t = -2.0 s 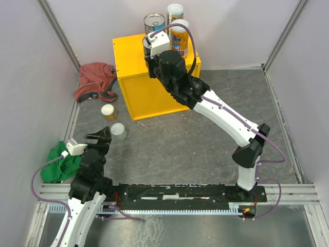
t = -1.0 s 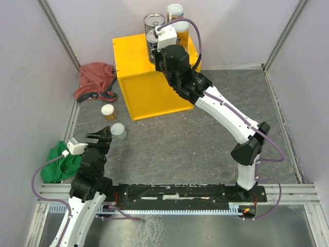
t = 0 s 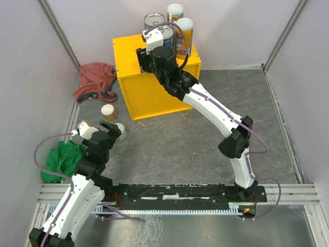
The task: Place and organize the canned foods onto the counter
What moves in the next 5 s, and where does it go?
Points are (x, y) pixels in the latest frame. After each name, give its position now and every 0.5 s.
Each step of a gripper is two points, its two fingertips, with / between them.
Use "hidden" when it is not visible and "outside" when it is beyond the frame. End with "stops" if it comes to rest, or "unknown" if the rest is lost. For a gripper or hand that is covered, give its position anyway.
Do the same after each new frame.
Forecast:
robot's left gripper: (104, 137)/(115, 126) (107, 137)/(121, 128) (109, 138)/(124, 130) (111, 137)/(125, 129) (111, 132)/(125, 124) (113, 129)/(125, 122) (113, 130)/(124, 124) (111, 128)/(123, 123) (109, 110)/(122, 104) (106, 91)/(122, 86) (113, 74)/(130, 70)
robot's right gripper: (141, 58)/(155, 53) (137, 64)/(151, 57) (133, 67)/(148, 58) (134, 69)/(149, 60) (135, 72)/(150, 63) (137, 72)/(153, 63) (139, 72)/(155, 62) (142, 74)/(158, 65) (149, 76)/(165, 66) (154, 76)/(170, 67) (155, 77)/(172, 68)

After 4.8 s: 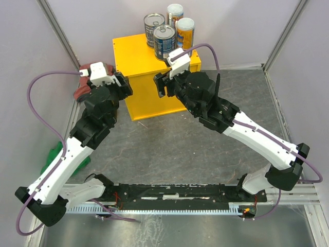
small pale green can: hidden hidden hidden (124, 49) (129, 47) (132, 45) (132, 43) stops
robot's left gripper: (110, 81)/(126, 77) (117, 65)/(135, 63) (127, 54)/(145, 53) (117, 42)/(134, 40) (122, 38)/(137, 35) (121, 38)/(136, 34) (124, 35)/(139, 31) (124, 35)/(142, 29) (120, 32)/(139, 25) (89, 37)/(108, 24) (86, 86)/(100, 70)
robot's right gripper: (154, 78)/(171, 69) (158, 77)/(174, 68) (158, 78)/(175, 68) (160, 78)/(176, 69) (161, 77)/(178, 68) (164, 76)/(181, 67) (164, 75)/(181, 67) (163, 76)/(180, 68) (163, 76)/(179, 68) stops

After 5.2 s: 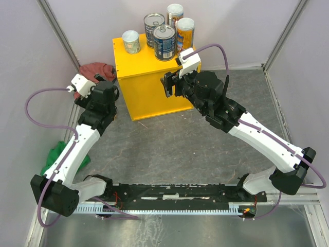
robot's left gripper: (91, 98)/(103, 83) (96, 111)/(104, 94) (100, 117)/(105, 100) (100, 115)/(103, 98) (100, 114)/(102, 98) (100, 111)/(102, 95) (101, 111)/(103, 95) (102, 111)/(104, 95) (105, 112)/(106, 96) (108, 116)/(109, 100) (109, 118)/(109, 102)

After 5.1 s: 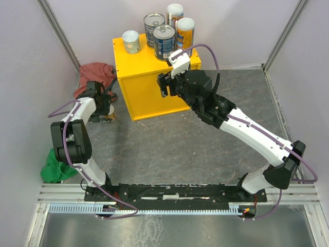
small orange can with white lid: (109, 113) (109, 113) (109, 113) (109, 114) (110, 119) hidden hidden (100, 121) (101, 121) (103, 121) (111, 125)
robot's left gripper: (110, 119)/(110, 103) (112, 119)/(111, 104) (113, 119)/(113, 105) (114, 120)/(113, 106) (113, 127)/(114, 114) (121, 130)/(122, 126) (112, 120)/(115, 112) (90, 124)/(92, 111) (89, 123)/(92, 110) (96, 122)/(101, 111) (103, 125)/(107, 116)
robot's right gripper: (158, 80)/(174, 71) (159, 79)/(175, 71) (159, 80)/(174, 72) (158, 80)/(174, 72) (159, 79)/(174, 71) (161, 82)/(177, 74) (161, 84)/(177, 75) (160, 85)/(175, 76) (159, 85)/(175, 76) stops

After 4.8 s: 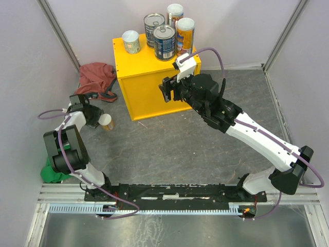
small orange can with white lid: (106, 122) (120, 130) (135, 137) (142, 142) (142, 142) (142, 142) (141, 142) (141, 141) (142, 141) stops
robot's left gripper: (99, 123)/(104, 113) (110, 127)/(115, 119) (128, 130)/(134, 124) (138, 136)/(145, 130) (129, 129)/(137, 122) (119, 131)/(126, 122) (118, 137)/(125, 129) (119, 139)/(126, 130) (118, 141)/(125, 132) (112, 143)/(119, 134) (107, 145)/(113, 135)
robot's right gripper: (160, 85)/(175, 77) (160, 92)/(175, 84) (160, 113)/(174, 104) (159, 137)/(172, 126) (150, 150)/(163, 138) (145, 152)/(157, 140) (142, 153)/(154, 142) (139, 149)/(151, 138) (138, 147)/(149, 137) (139, 145)/(148, 138) (142, 147)/(150, 139)

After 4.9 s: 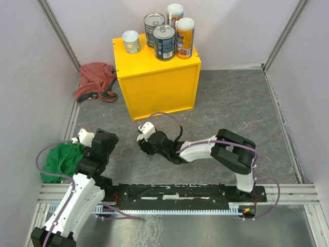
small orange can with white lid: (144, 142) (145, 139) (145, 137) (138, 133) (130, 129) (122, 122) (120, 115) (117, 103) (129, 76) (136, 62) (139, 58)
robot's left gripper: (107, 145)/(114, 135) (107, 145)/(113, 135) (109, 144)/(115, 134) (110, 144)/(116, 134) (112, 142)/(118, 133) (113, 142)/(119, 133) (114, 143)/(120, 134) (114, 142)/(120, 133) (114, 143)/(120, 133) (115, 144)/(121, 134) (117, 144)/(123, 135)
robot's right gripper: (142, 147)/(150, 139) (143, 144)/(151, 135) (144, 143)/(152, 133) (137, 137)/(145, 126) (130, 138)/(138, 124) (119, 128)/(129, 112) (115, 117)/(127, 101) (113, 102)/(126, 86) (126, 76)/(140, 65) (130, 68)/(143, 60) (134, 65)/(147, 59)

